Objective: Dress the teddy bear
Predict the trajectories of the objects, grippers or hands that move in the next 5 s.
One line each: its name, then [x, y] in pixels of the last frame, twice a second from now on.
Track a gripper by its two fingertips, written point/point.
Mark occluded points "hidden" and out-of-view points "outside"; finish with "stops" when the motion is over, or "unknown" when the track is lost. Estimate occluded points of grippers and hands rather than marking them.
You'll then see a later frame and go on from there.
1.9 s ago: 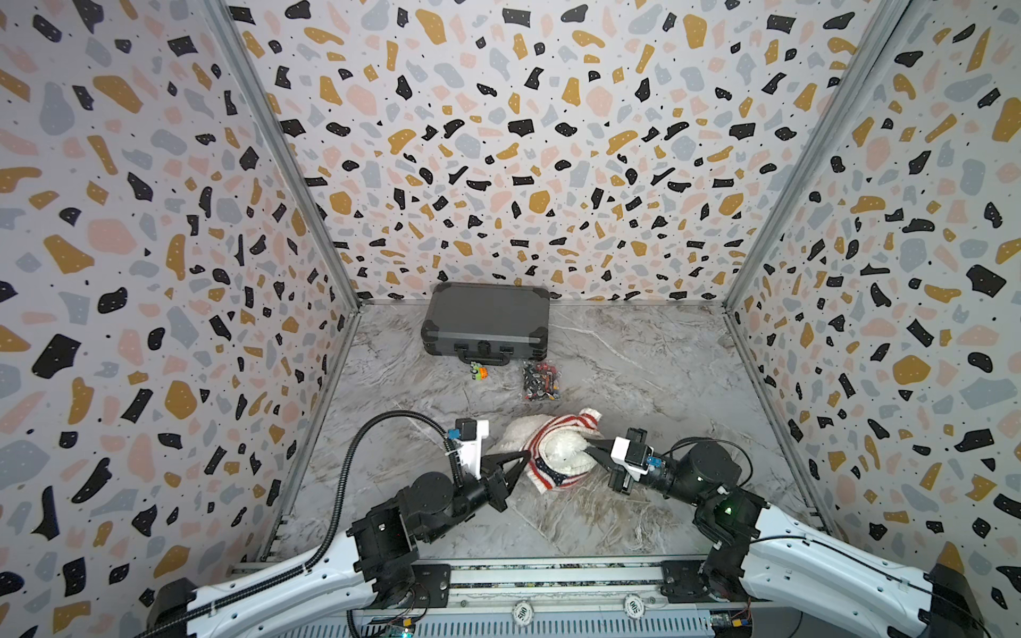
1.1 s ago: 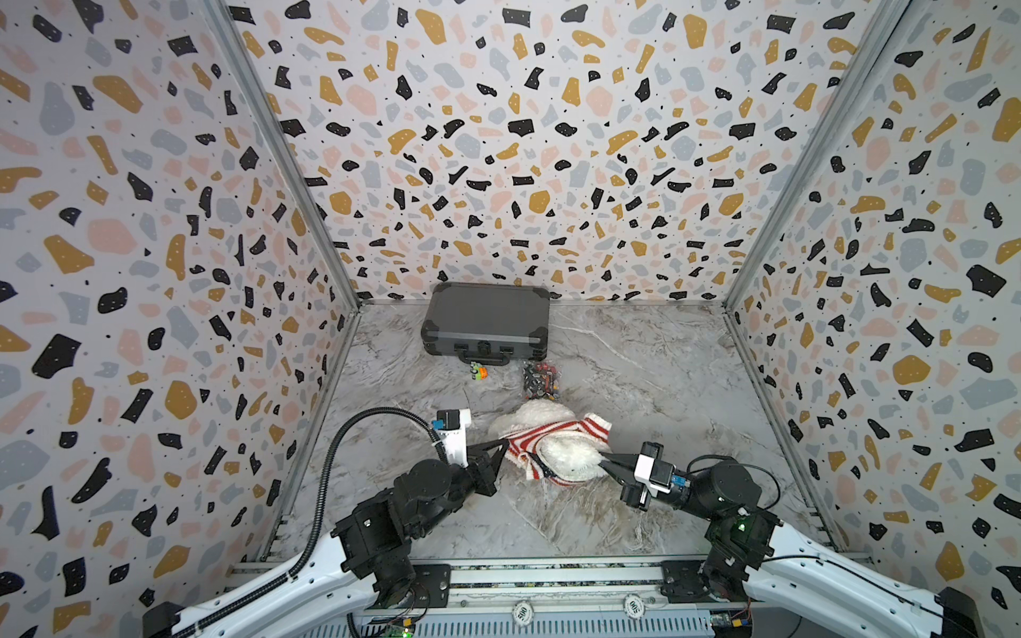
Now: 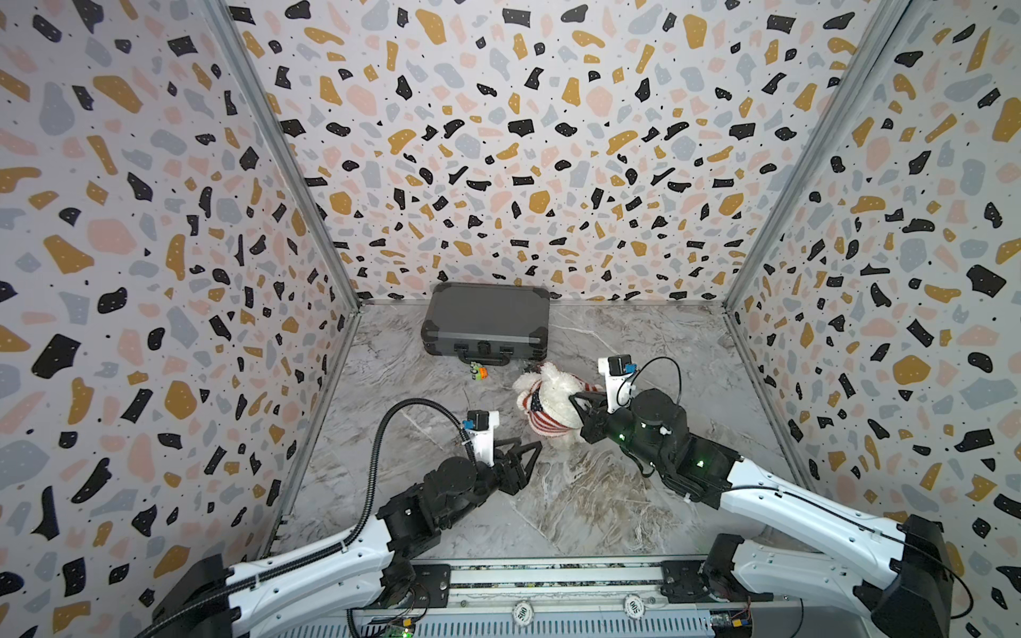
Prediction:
white teddy bear: [552, 400] [553, 402] [555, 405] [558, 405] [563, 405] [562, 407] [563, 412] [571, 415] [558, 427] stops
red and white striped sweater: [544, 415] [544, 414] [544, 413] [544, 412] [543, 409] [543, 409] [546, 415] [552, 419] [544, 437] stops
robot's left gripper: [521, 439]/[540, 444] [533, 429]/[546, 431] [548, 429]/[554, 430] [549, 430]/[549, 430] [539, 429]/[539, 429] [539, 432]/[539, 432] [537, 437]/[537, 437] [521, 433]/[529, 435] [527, 445]/[540, 450] [523, 441]/[542, 450] [530, 434]/[541, 438]
robot's right gripper: [570, 394]/[571, 394] [569, 393]/[570, 393] [574, 394]/[575, 394] [580, 396]/[580, 396] [584, 400]/[585, 400] [587, 399]/[587, 399] [589, 404]/[589, 404] [592, 403]/[592, 402] [588, 411]/[588, 410] stops

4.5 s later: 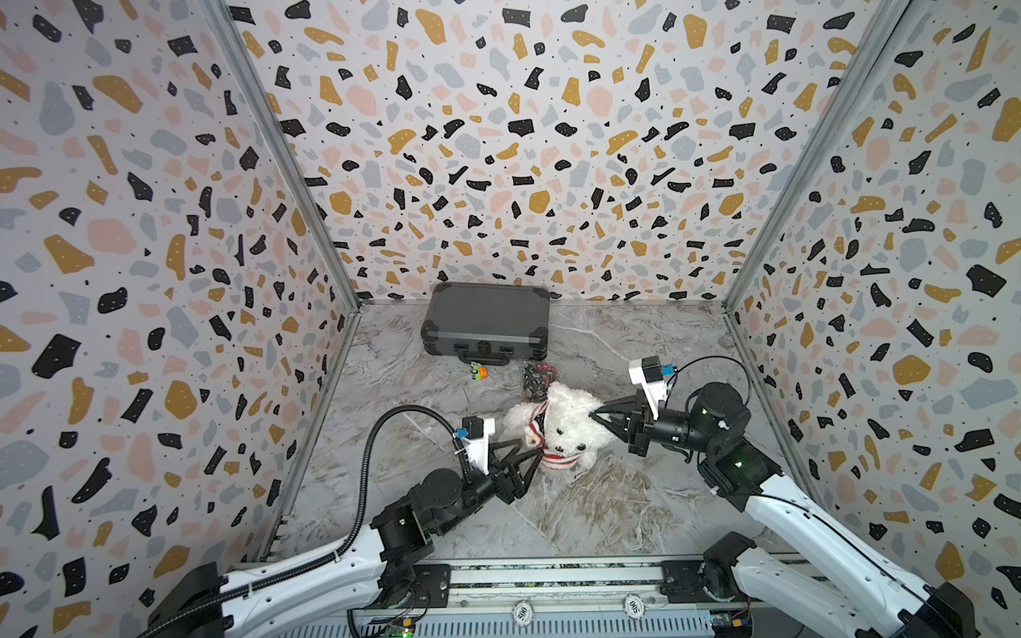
red and white striped sweater: [547, 439] [546, 437] [537, 436] [535, 422] [531, 421] [528, 422] [527, 426] [530, 425] [537, 418] stops
robot's left gripper: [523, 441]/[542, 450] [530, 434]/[540, 438] [519, 425]/[519, 425] [503, 413]/[503, 413] [510, 410]/[510, 410] [503, 403]/[503, 403] [509, 408]/[509, 408] [499, 417]/[515, 418] [491, 431]/[511, 432] [502, 445]/[516, 446] [518, 436]/[527, 438]
robot's right gripper: [589, 410]/[589, 410] [589, 412]/[589, 411] [587, 422]/[587, 422] [574, 446]/[574, 445] [570, 444]/[570, 442] [564, 459]/[564, 458] [581, 430]/[581, 429] [584, 429]/[585, 428] [593, 422]/[594, 421] [598, 424]/[598, 423] [598, 429]/[599, 428]

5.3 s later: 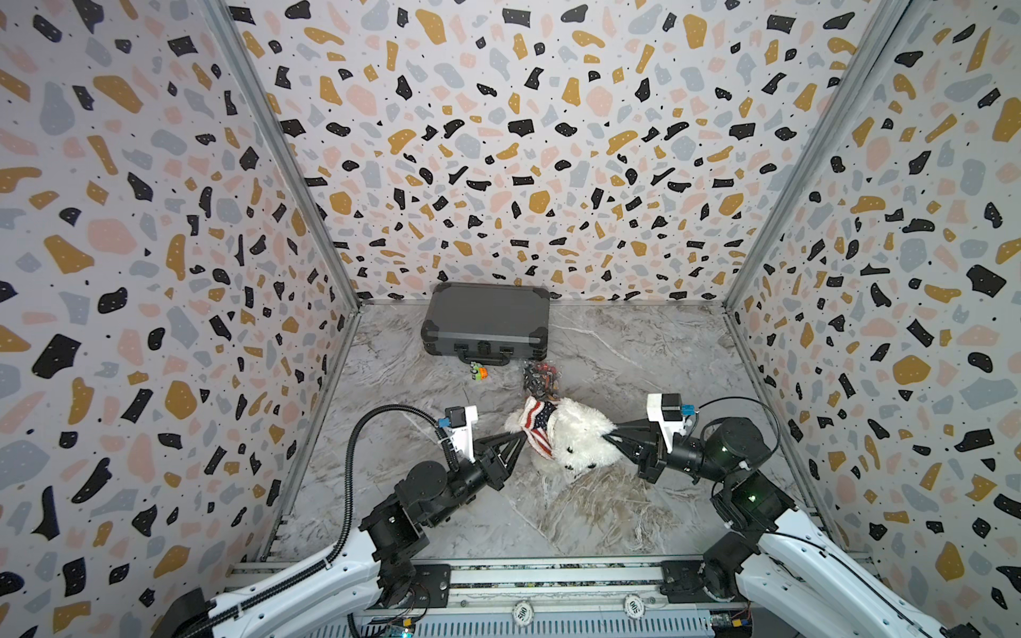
robot's left gripper: [519, 432]/[525, 434] [509, 426]/[516, 427] [512, 425]/[517, 425] [526, 423]/[531, 423] [532, 424]/[536, 425] [533, 421]/[533, 421] [512, 428]/[512, 428] [504, 437]/[504, 437] [505, 442]/[505, 442] stops

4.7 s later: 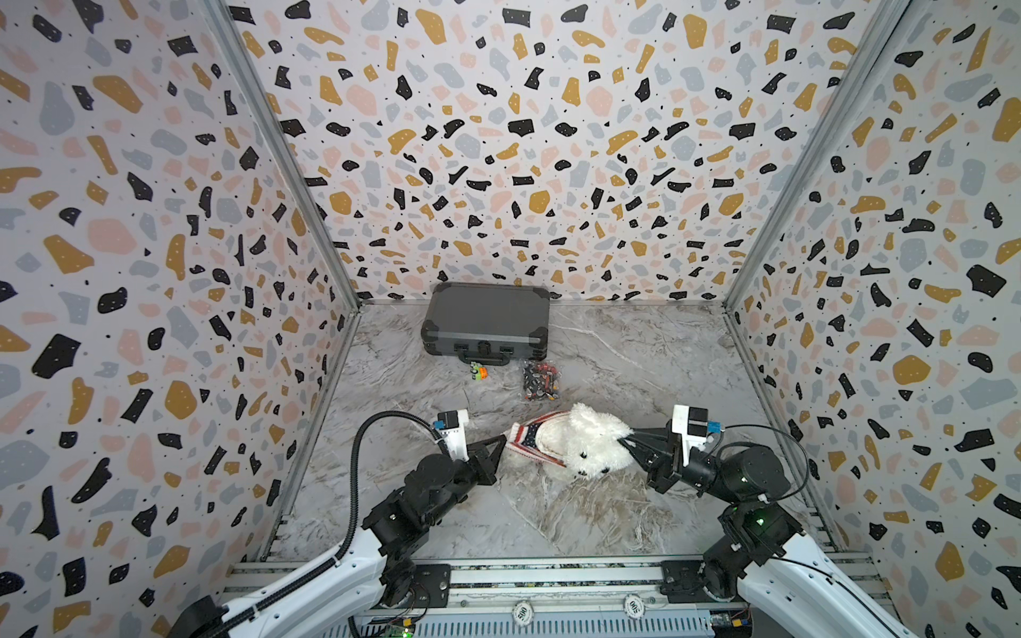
white teddy bear: [581, 440] [579, 437] [579, 434] [576, 426] [573, 423] [570, 423] [568, 423] [566, 424] stops
red and white striped sweater: [538, 440] [539, 440] [539, 432] [541, 417] [541, 407] [541, 407] [543, 406] stops
robot's left gripper: [504, 438]/[504, 438] [519, 444]/[519, 444] [505, 441]/[514, 442] [491, 432]/[515, 435] [511, 413]/[538, 416] [523, 412]/[550, 415] [529, 398]/[556, 404] [557, 406]/[579, 412] [569, 409]/[570, 409] [550, 405]/[551, 405] [550, 406]/[551, 406]
robot's right gripper: [617, 431]/[617, 430] [613, 427]/[613, 426] [611, 422]/[611, 421] [601, 412]/[601, 412] [596, 416]/[596, 415] [589, 423]/[590, 423] [587, 423]/[588, 423] [583, 426]/[584, 425] [583, 429]/[586, 422] [589, 444]/[602, 422] [587, 440]/[590, 434]

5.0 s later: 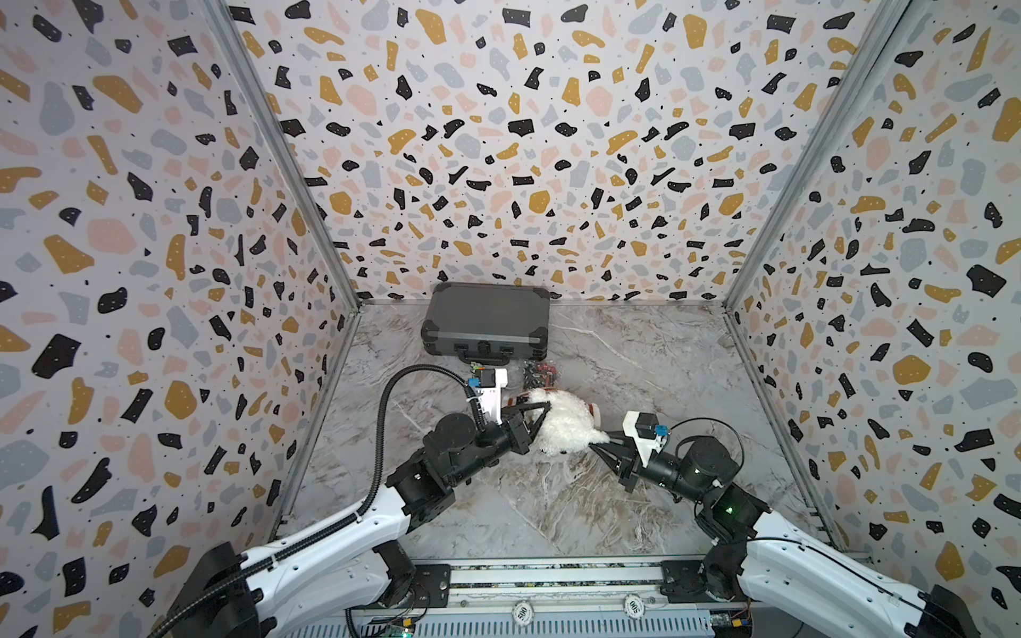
white teddy bear: [560, 421] [560, 423] [559, 415] [561, 413] [565, 415] [562, 422] [560, 424] [560, 426] [559, 434] [563, 449] [567, 462]
red and white striped sweater: [550, 407] [570, 412] [573, 409] [577, 412] [580, 416] [574, 421] [571, 424] [571, 426] [567, 432] [565, 444] [564, 455]
robot's left gripper: [550, 406]/[551, 406] [519, 405]/[539, 406] [527, 403]/[554, 413] [537, 401]/[572, 410] [553, 404]/[558, 405] [528, 412]/[529, 412] [529, 412]/[530, 412] [531, 413]/[532, 413] [529, 419]/[530, 419] [530, 449]/[531, 450] [525, 466]/[526, 466]
robot's right gripper: [587, 440]/[590, 434] [584, 431]/[584, 430] [575, 422]/[575, 422] [571, 427]/[571, 427] [569, 429]/[569, 429] [586, 437]/[597, 421] [588, 433]/[599, 425] [580, 431]/[584, 426] [562, 442]/[562, 442] [596, 414]/[605, 408] [579, 441]/[584, 437]

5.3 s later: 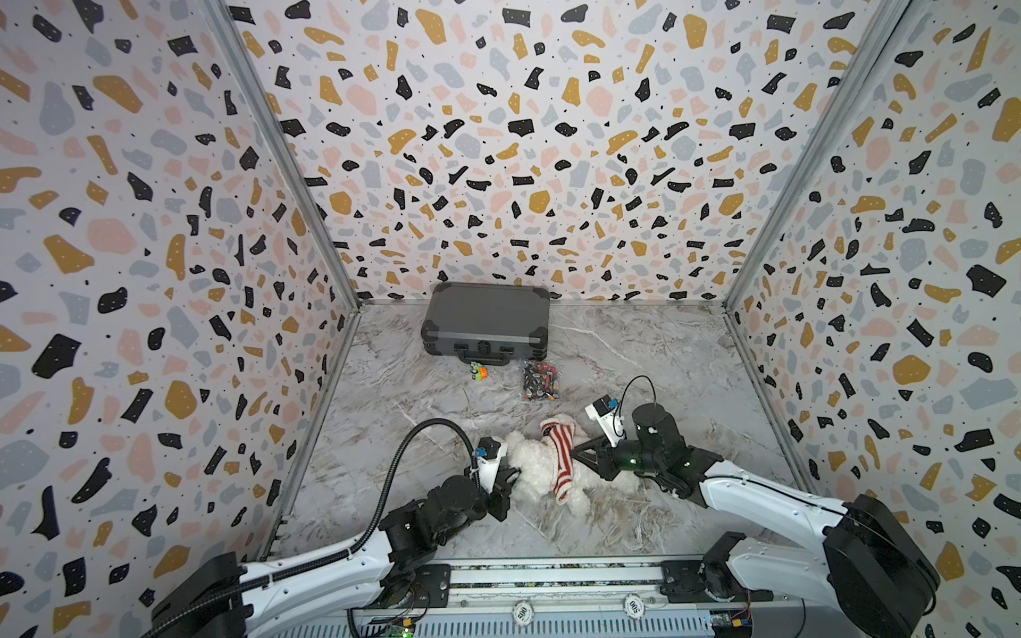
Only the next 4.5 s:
white teddy bear: [563, 464] [560, 464] [552, 446] [544, 435] [540, 429] [538, 423] [535, 422] stops
red and white striped sweater: [560, 456] [557, 458] [558, 440] [556, 430] [555, 424] [555, 418] [546, 417] [533, 421] stops
robot's left gripper: [519, 467]/[520, 467] [514, 467]/[515, 468] [514, 441]/[514, 441] [510, 429]/[510, 429] [512, 425]/[512, 425] [514, 421]/[514, 421] [509, 422]/[509, 422] [482, 432]/[482, 432] stops
robot's right gripper: [572, 453]/[575, 451] [569, 454]/[572, 451] [585, 467]/[589, 458] [570, 493]/[572, 485] [563, 466]/[569, 458] [564, 446]/[571, 440] [568, 441]/[575, 433] [588, 463]/[596, 454] [555, 447]/[563, 437] [548, 443]/[555, 436]

